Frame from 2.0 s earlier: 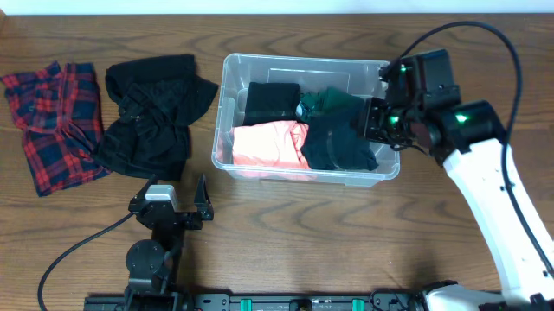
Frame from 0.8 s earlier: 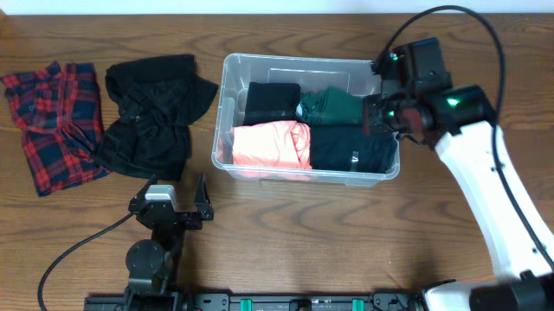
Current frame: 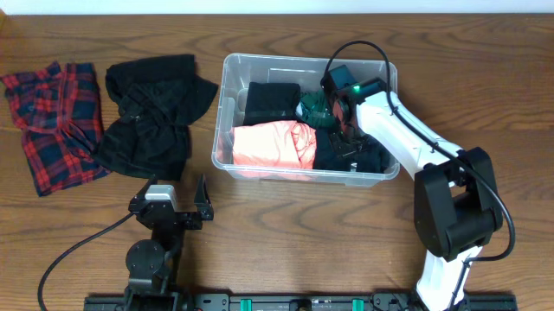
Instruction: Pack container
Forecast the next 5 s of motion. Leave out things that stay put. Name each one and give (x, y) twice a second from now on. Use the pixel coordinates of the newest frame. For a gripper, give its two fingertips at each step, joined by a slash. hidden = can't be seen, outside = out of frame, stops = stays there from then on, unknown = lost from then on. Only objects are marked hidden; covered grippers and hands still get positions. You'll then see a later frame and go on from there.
robot's left gripper: (157, 174)/(203, 177) (157, 174)/(203, 177) (157, 174)/(203, 177) (157, 174)/(203, 177) (157, 174)/(203, 177) (157, 174)/(203, 177) (157, 174)/(203, 177) (157, 174)/(203, 177) (157, 174)/(203, 177) (121, 148)/(177, 150) (147, 106)/(194, 114)
robot's right gripper: (353, 151)/(353, 151) (356, 142)/(356, 142) (373, 139)/(373, 139) (388, 136)/(388, 136) (379, 149)/(379, 149) (372, 154)/(372, 154) (354, 103)/(400, 93) (448, 52)/(494, 71) (477, 52)/(515, 80) stops

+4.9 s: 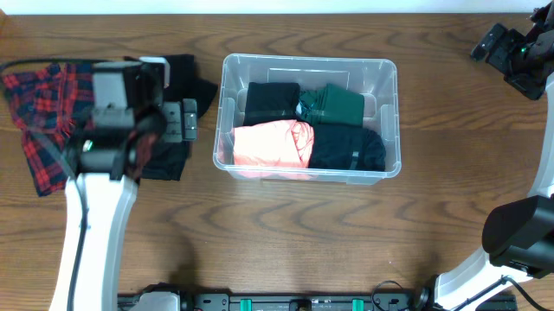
large black garment: (152, 117) (152, 117) (152, 117) (152, 116) (154, 116) (197, 91) (275, 70) (313, 104) (313, 120) (312, 124) (311, 125)
robot's left gripper: (143, 104)/(193, 112) (156, 112)/(198, 119) (154, 128)/(194, 134) (155, 129)/(178, 130) (163, 127)/(167, 128) (130, 73)/(135, 74) (236, 88)/(240, 93) (290, 111)/(292, 116) (289, 102)/(301, 133) (293, 78)/(310, 118) (316, 127)/(316, 127)

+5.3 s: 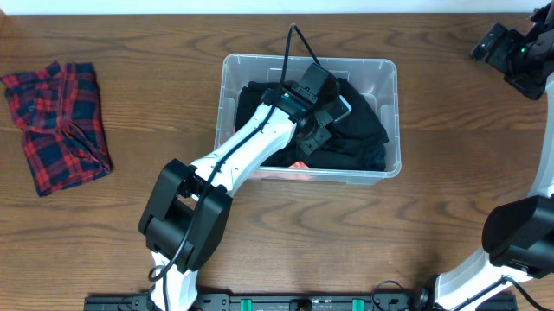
red plaid shirt: (59, 126) (59, 126) (59, 126) (59, 126) (59, 126) (58, 126) (60, 120) (137, 74) (264, 50) (315, 97) (322, 113)
robot's left gripper: (316, 136)/(317, 137) (306, 111)/(319, 129) (159, 86)/(192, 100) (86, 121)/(119, 124) (83, 123)/(114, 126) (70, 121)/(101, 122) (79, 131)/(81, 131) (94, 54)/(96, 55) (256, 55)/(257, 56) (303, 74)/(304, 76) (299, 81)/(311, 107)

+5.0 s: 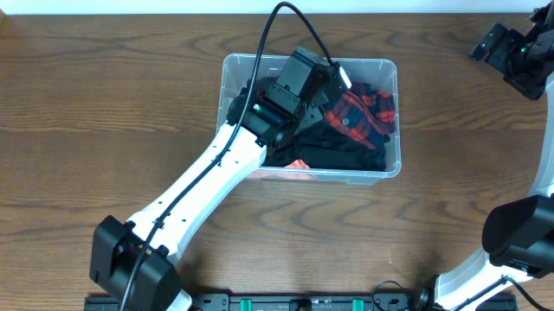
robot's left gripper: (300, 79)/(311, 105) (315, 115)/(332, 141) (316, 88)/(317, 89) (312, 122)/(312, 122) (310, 113)/(321, 118) (267, 103)/(314, 125) (194, 104)/(248, 117) (105, 117)/(162, 111) (127, 163)/(177, 159) (138, 173)/(185, 170) (144, 177)/(189, 173)

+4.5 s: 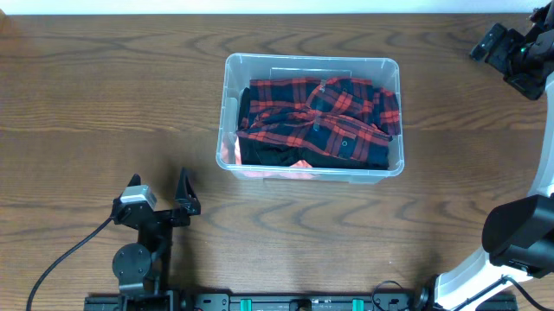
robot's right gripper: (476, 51)/(513, 79) (476, 51)/(513, 79) (476, 51)/(513, 79) (476, 51)/(513, 79) (443, 45)/(485, 69) (414, 46)/(464, 56) (416, 146)/(471, 141) (401, 172)/(450, 166) (396, 176)/(443, 171) stops

